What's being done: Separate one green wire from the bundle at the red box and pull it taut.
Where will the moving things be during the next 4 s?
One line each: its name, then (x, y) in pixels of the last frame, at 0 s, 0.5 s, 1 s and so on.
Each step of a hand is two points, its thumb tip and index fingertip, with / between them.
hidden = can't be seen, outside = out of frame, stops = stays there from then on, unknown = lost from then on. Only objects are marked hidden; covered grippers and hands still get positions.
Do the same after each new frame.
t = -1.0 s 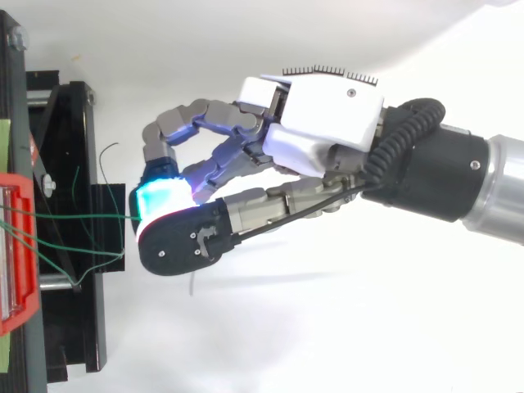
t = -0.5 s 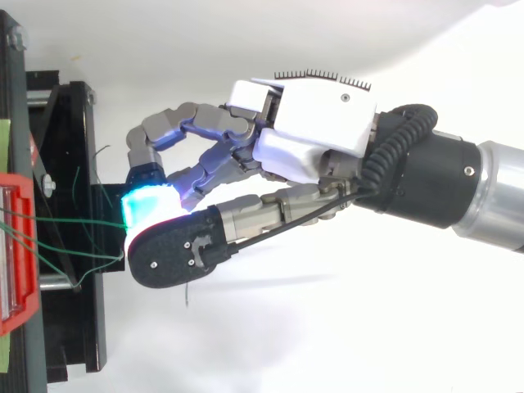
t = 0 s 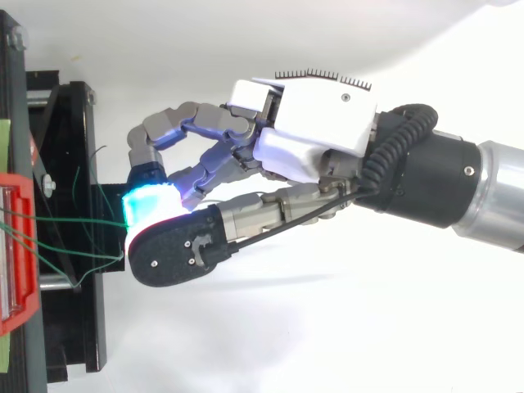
single green wire: (115, 223) (116, 223) (145, 227) (156, 254) (143, 255) stops
green wire bundle: (71, 246) (72, 246) (81, 233) (86, 267) (82, 269) stops
five-fingered robot hand: (134, 260)/(140, 238) (138, 258)/(143, 237) (226, 230)/(226, 217) (242, 227)/(236, 217) (214, 237)/(206, 227) stops

